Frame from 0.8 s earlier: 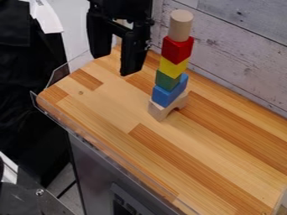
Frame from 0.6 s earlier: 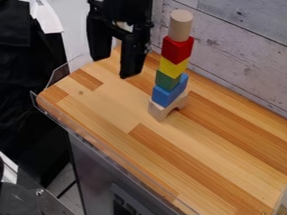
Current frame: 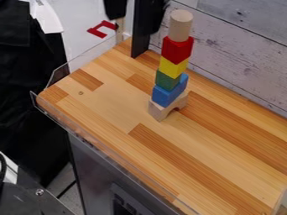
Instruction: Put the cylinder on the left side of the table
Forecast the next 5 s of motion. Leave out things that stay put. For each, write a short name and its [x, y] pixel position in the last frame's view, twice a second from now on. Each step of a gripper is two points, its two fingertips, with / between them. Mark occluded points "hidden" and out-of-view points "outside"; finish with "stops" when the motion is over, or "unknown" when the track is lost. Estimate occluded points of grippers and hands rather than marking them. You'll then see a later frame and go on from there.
wooden cylinder: [180, 26] [180, 26] [180, 26] [179, 24] [170, 17] [161, 9] [136, 19] [112, 37] [112, 65] [114, 76] [115, 77]
black robot gripper: [116, 17]/[148, 33] [140, 2]/[174, 18] [162, 4]/[195, 21] [163, 17]/[194, 32] [156, 11]/[183, 24] [149, 6]/[172, 16] [124, 19]/[146, 26] [101, 39]/[121, 44] [101, 67]/[120, 71] [102, 73]/[123, 77] [97, 54]/[123, 59]

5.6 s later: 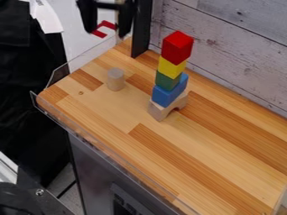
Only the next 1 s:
black robot gripper: [91, 31]/[123, 36] [97, 22]/[129, 29] [103, 13]/[135, 23]

